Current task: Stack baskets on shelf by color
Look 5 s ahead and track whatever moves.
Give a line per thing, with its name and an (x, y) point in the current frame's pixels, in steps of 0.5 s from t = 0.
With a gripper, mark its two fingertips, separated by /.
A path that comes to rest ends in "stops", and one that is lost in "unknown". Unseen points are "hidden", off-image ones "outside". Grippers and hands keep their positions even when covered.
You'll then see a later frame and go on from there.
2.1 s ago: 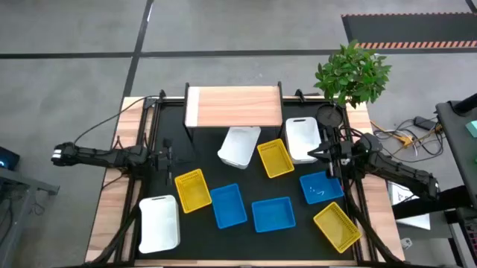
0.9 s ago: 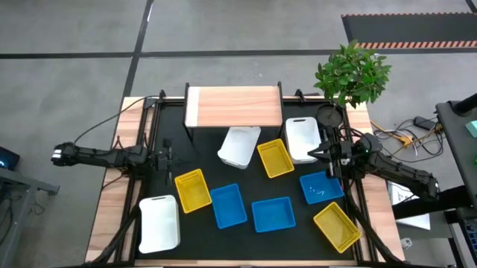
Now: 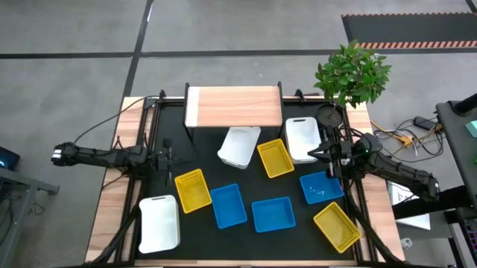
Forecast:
left gripper: (191, 161)/(191, 161) (191, 161)/(191, 161) (189, 161)/(189, 161) (182, 157)/(182, 158) (175, 149)/(175, 150) (175, 143)/(175, 144) (201, 160)/(200, 161) (232, 189)/(232, 191) (240, 222)/(237, 227) (231, 237)/(220, 247) (226, 233)/(211, 243)
right gripper: (308, 153)/(308, 154) (308, 153)/(308, 154) (308, 153)/(308, 154) (307, 151)/(307, 153) (308, 147)/(308, 149) (311, 142)/(311, 143) (316, 140)/(316, 141) stops

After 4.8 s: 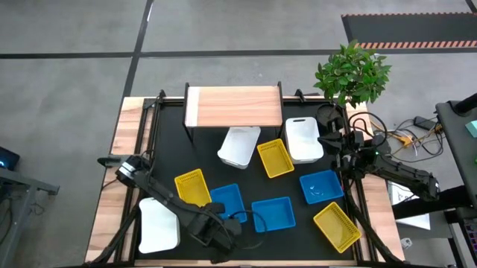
blue plastic basket: (228, 205) (228, 205) (228, 205) (229, 205) (234, 203) (239, 195) (229, 147) (218, 100) (214, 97) (212, 98) (213, 100)
left gripper: (227, 237)/(212, 249) (225, 226)/(208, 235) (225, 215)/(208, 222) (222, 210)/(212, 214) (221, 209)/(219, 209) (226, 198)/(223, 198) (216, 152)/(214, 152) (207, 106)/(205, 106) (202, 103)/(200, 103) stops

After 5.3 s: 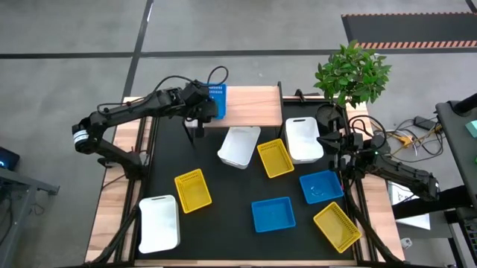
left gripper: (201, 106)/(199, 106) (203, 108)/(196, 108) (215, 109)/(202, 110) (232, 116)/(222, 123) (241, 138)/(231, 148) (237, 161)/(220, 167) (233, 158)/(214, 158) (232, 157)/(213, 153) (232, 153)/(216, 150) (226, 151)/(218, 149) (224, 151)/(221, 150)
right gripper: (317, 138)/(317, 140) (317, 138)/(317, 140) (317, 138)/(317, 140) (317, 138)/(317, 140) (317, 138)/(317, 140) (317, 138)/(317, 140) (321, 137)/(321, 139) (326, 139)/(326, 140) (321, 147)/(321, 148) stops

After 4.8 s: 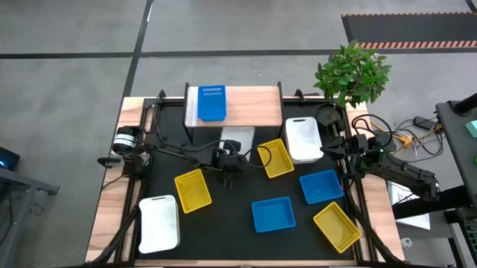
white plastic basket: (236, 144) (243, 152) (251, 152) (253, 120) (249, 95) (247, 96) (245, 97) (248, 101) stops
left gripper: (223, 150)/(220, 149) (228, 157)/(225, 156) (236, 157)/(233, 157) (238, 128)/(235, 128) (235, 106)/(232, 106) (232, 105)/(229, 106) (230, 105)/(227, 106) (233, 106)/(227, 107) (237, 113)/(223, 116) (234, 145)/(225, 158) (212, 144)/(211, 162)
right gripper: (320, 148)/(320, 150) (319, 148)/(319, 150) (318, 148)/(318, 150) (317, 148)/(317, 150) (317, 148)/(317, 150) (316, 148)/(316, 150) (316, 148)/(316, 150) (316, 148)/(316, 150) (315, 147)/(315, 149) (309, 141)/(309, 143) (296, 133)/(296, 134)

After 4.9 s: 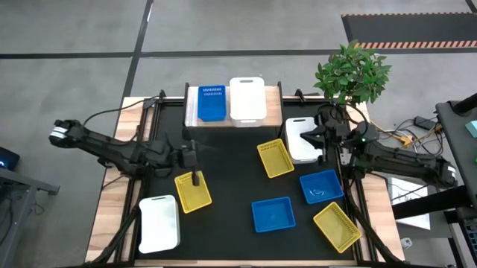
white plastic basket: (248, 101) (248, 101) (248, 101) (248, 101) (247, 101) (242, 101) (237, 100) stops
right gripper: (300, 134)/(300, 136) (274, 123)/(274, 124) (270, 117)/(270, 118) (267, 111)/(267, 113) (264, 108)/(264, 110) (258, 107)/(258, 109) (253, 106)/(253, 107) (259, 119)/(259, 121) (270, 148)/(277, 151) (277, 165)/(294, 162) (281, 164)/(299, 159)

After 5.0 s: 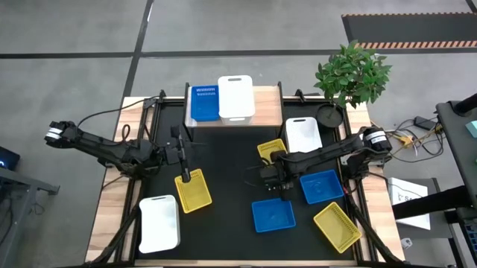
yellow plastic basket: (275, 158) (276, 158) (274, 161) (265, 158) (268, 141) (272, 120) (271, 105) (268, 103) stops
right gripper: (281, 164)/(299, 159) (286, 163)/(294, 161) (286, 163)/(289, 162) (279, 160)/(282, 160) (281, 147)/(284, 147) (285, 125)/(288, 125) (283, 110)/(286, 110) (280, 108)/(283, 108) (278, 106)/(281, 106) (275, 107)/(284, 107) (274, 108)/(289, 109)

